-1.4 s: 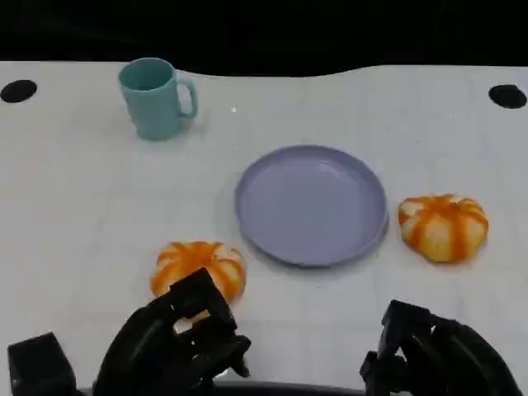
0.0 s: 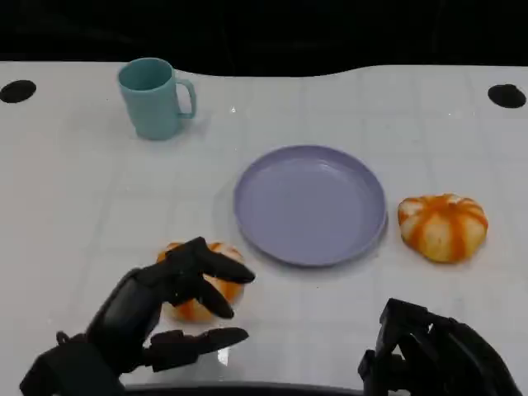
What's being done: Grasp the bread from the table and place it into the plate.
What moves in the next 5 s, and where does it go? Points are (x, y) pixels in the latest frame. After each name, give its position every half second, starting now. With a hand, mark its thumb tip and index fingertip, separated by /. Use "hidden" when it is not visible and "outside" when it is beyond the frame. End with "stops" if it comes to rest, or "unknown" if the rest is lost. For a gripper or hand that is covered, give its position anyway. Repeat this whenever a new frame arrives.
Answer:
orange-striped bread roll: (199, 281) (199, 281) (199, 281) (199, 281) (199, 281) (201, 280) (205, 271) (205, 265) (211, 238) (220, 197) (271, 182)
hand on the left: (248, 334)/(254, 277) (218, 333)/(234, 236) (213, 322)/(232, 217) (214, 318)/(229, 233) (211, 309)/(224, 239) (215, 306)/(225, 244) (223, 302)/(230, 248) (226, 296)/(228, 249) (230, 270)/(230, 227) (233, 231)/(235, 189) (280, 216)/(285, 174)

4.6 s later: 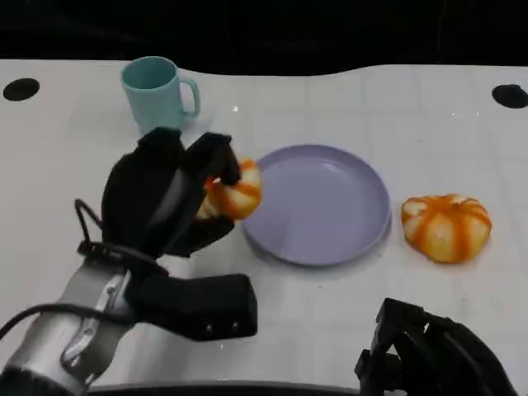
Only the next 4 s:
orange-striped bread roll: (222, 189) (283, 180) (299, 205) (292, 213) (282, 215) stops
hand on the left: (233, 223)/(236, 181) (291, 215)/(298, 173) (305, 239)/(320, 196) (310, 243)/(326, 179) (316, 241)/(330, 149) (293, 263)/(296, 203) (273, 287)/(266, 254) (266, 318)/(252, 292) (261, 342)/(240, 323)

